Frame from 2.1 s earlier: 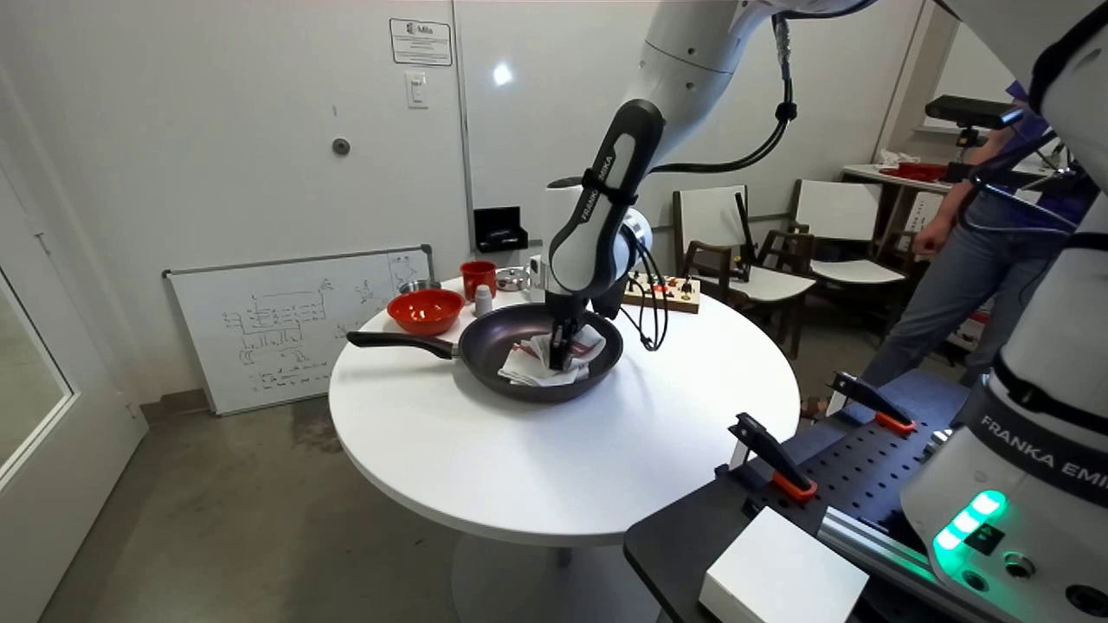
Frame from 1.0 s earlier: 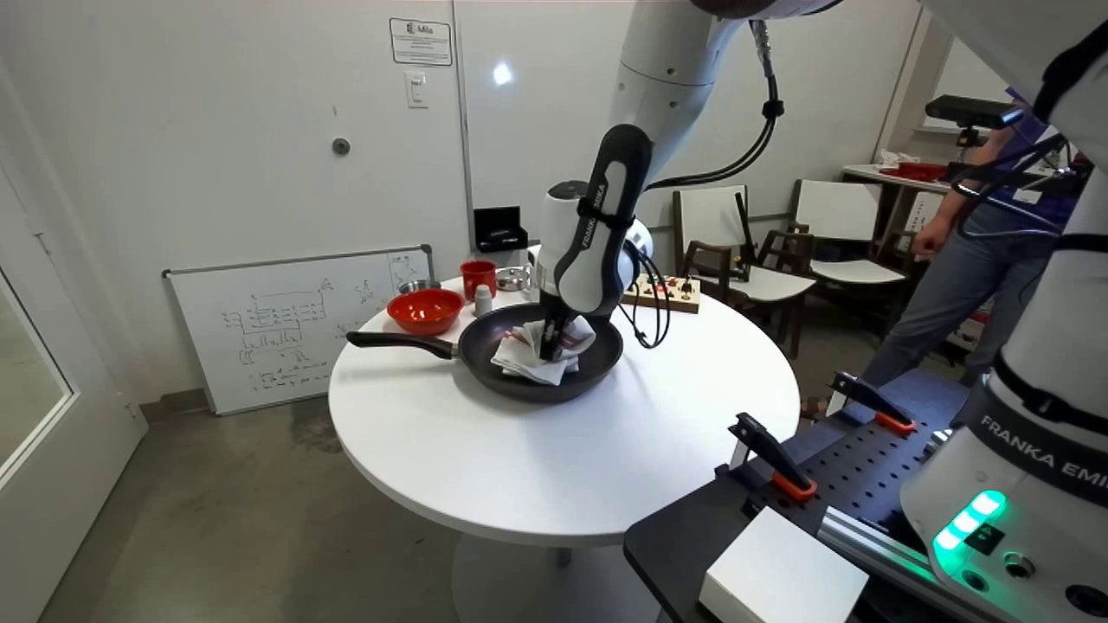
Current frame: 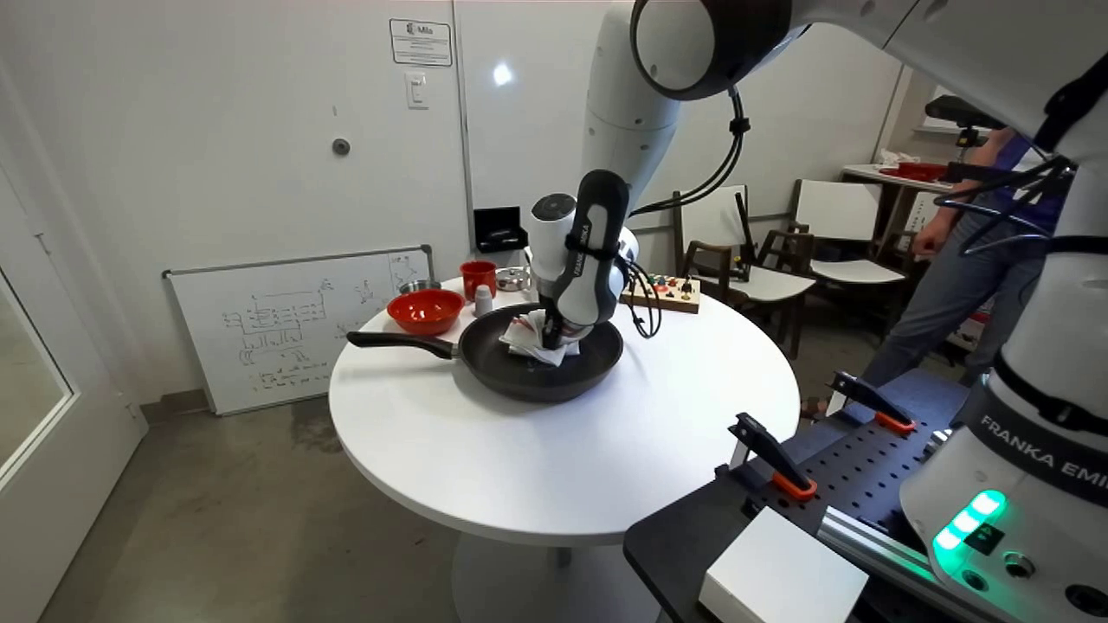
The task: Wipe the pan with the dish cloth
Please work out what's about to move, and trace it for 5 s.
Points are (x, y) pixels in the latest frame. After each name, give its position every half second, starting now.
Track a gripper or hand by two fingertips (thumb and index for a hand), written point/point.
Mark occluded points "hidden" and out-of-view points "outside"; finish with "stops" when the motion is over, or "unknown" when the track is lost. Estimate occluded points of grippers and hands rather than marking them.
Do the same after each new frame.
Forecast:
white dish cloth with red stripes: (540, 337) (557, 341) (574, 351) (571, 360) (554, 365) (538, 371) (526, 376) (525, 369) (526, 359) (532, 349) (549, 347)
gripper: (558, 334)/(558, 334) (577, 336)/(577, 336) (589, 353)/(589, 353) (577, 371)/(577, 371) (564, 383)/(564, 383) (545, 376)/(545, 376) (522, 393)/(522, 393) (528, 376)/(528, 376) (537, 360)/(537, 360) (546, 347)/(546, 347) (565, 339)/(565, 339)

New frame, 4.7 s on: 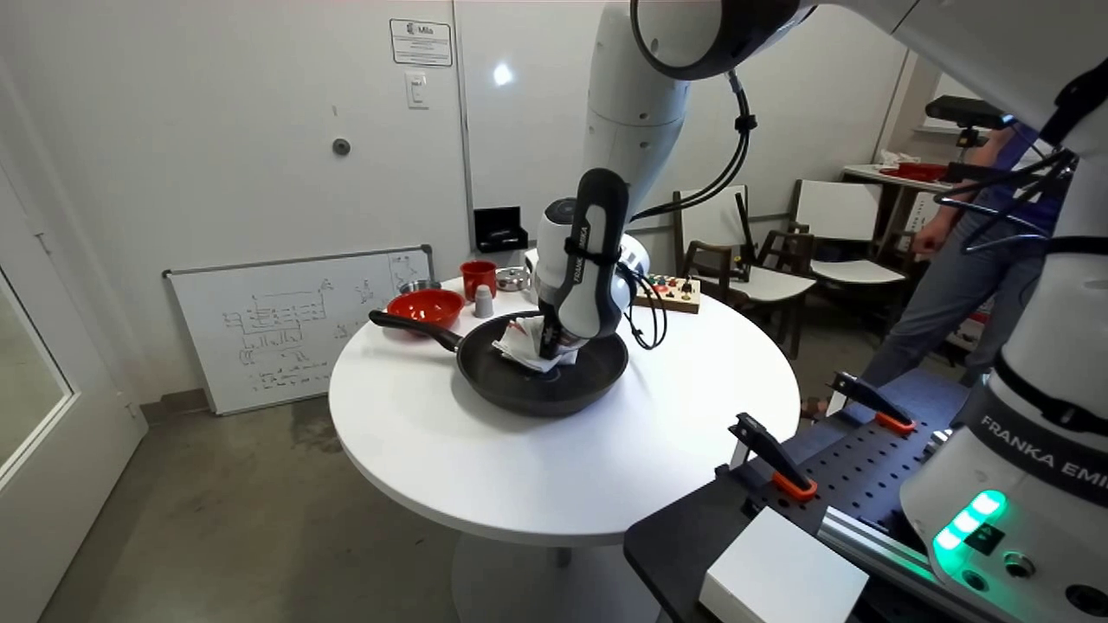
white dish cloth with red stripes: (537, 344) (560, 348) (584, 353) (595, 359) (590, 369) (566, 382) (555, 382) (547, 382) (539, 381) (525, 378) (511, 374)
gripper: (551, 343)/(551, 343) (578, 339)/(578, 339) (600, 356)/(600, 356) (613, 367)/(613, 367) (604, 382)/(604, 382) (572, 404)/(572, 404) (556, 405)/(556, 405) (553, 389)/(553, 389) (536, 397)/(536, 398) (519, 385)/(519, 385) (501, 376)/(501, 376)

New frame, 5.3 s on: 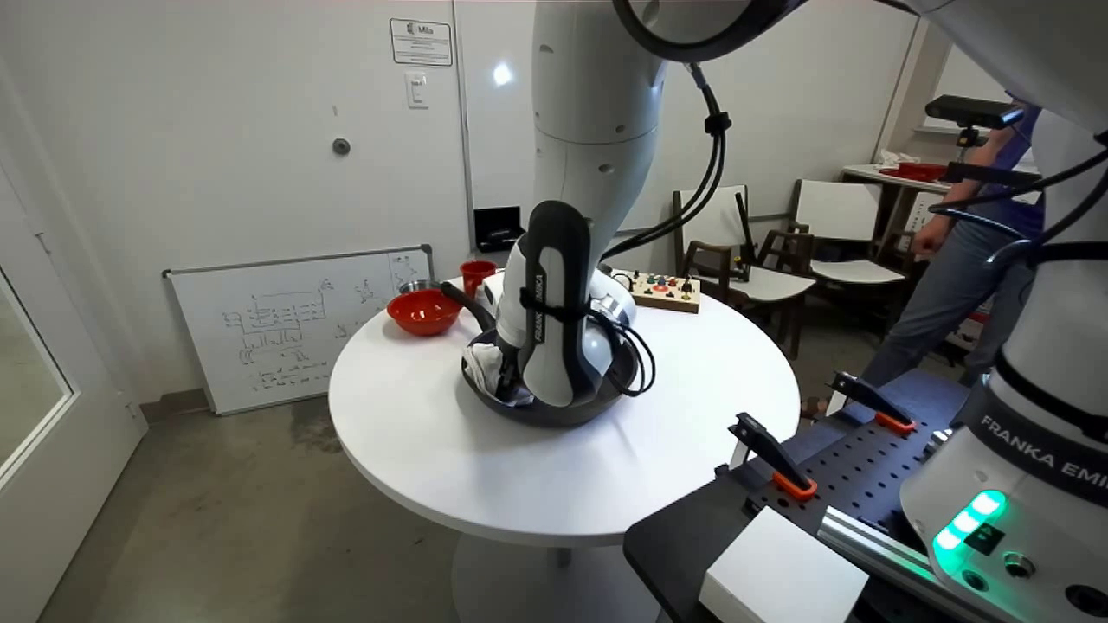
white dish cloth with red stripes: (505, 370) (505, 375) (509, 377) (511, 381) (512, 381) (512, 380) (509, 378) (503, 371) (495, 356) (495, 348) (497, 344)
human hand on the left: (928, 253)/(916, 256) (928, 253)/(916, 256) (928, 253)/(916, 256) (928, 251)/(916, 254) (927, 248)/(915, 252) (916, 245)/(904, 250) (885, 242)/(872, 247) (852, 236)/(838, 241) (855, 239)/(841, 244) (906, 254)/(892, 258) (918, 256)/(904, 260)
gripper: (506, 377)/(506, 378) (516, 383)/(516, 383) (527, 389)/(527, 389) (532, 394)/(532, 395) (533, 398)/(533, 398) (533, 399)/(533, 399) (530, 393)/(530, 394) (515, 378)/(514, 379) (508, 362)/(507, 362) stops

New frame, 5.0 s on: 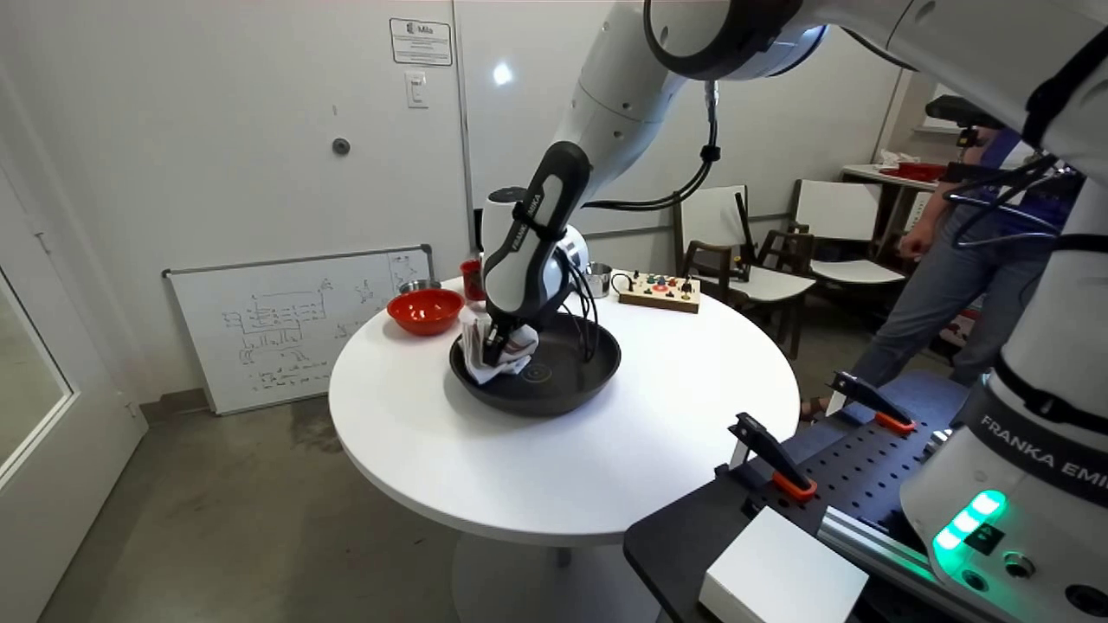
white dish cloth with red stripes: (497, 344) (499, 342) (504, 340) (517, 337) (526, 336) (535, 345) stops
human hand on the left: (918, 256)/(904, 260) (915, 255)/(901, 259) (913, 254)/(900, 257) (912, 253)/(898, 257) (909, 253)/(895, 256) (909, 253)/(895, 256) (909, 253)/(895, 256) (909, 252)/(895, 256) (907, 251)/(894, 255) (898, 249)/(885, 253) (887, 246)/(873, 250)
gripper: (504, 358)/(504, 358) (507, 349)/(507, 349) (509, 346)/(509, 347) (529, 340)/(529, 340) (544, 338)/(544, 338) (552, 347)/(552, 347) (554, 354)/(554, 354) (554, 354)/(554, 354) (554, 346)/(554, 346) (549, 347)/(549, 347) (549, 333)/(549, 333)

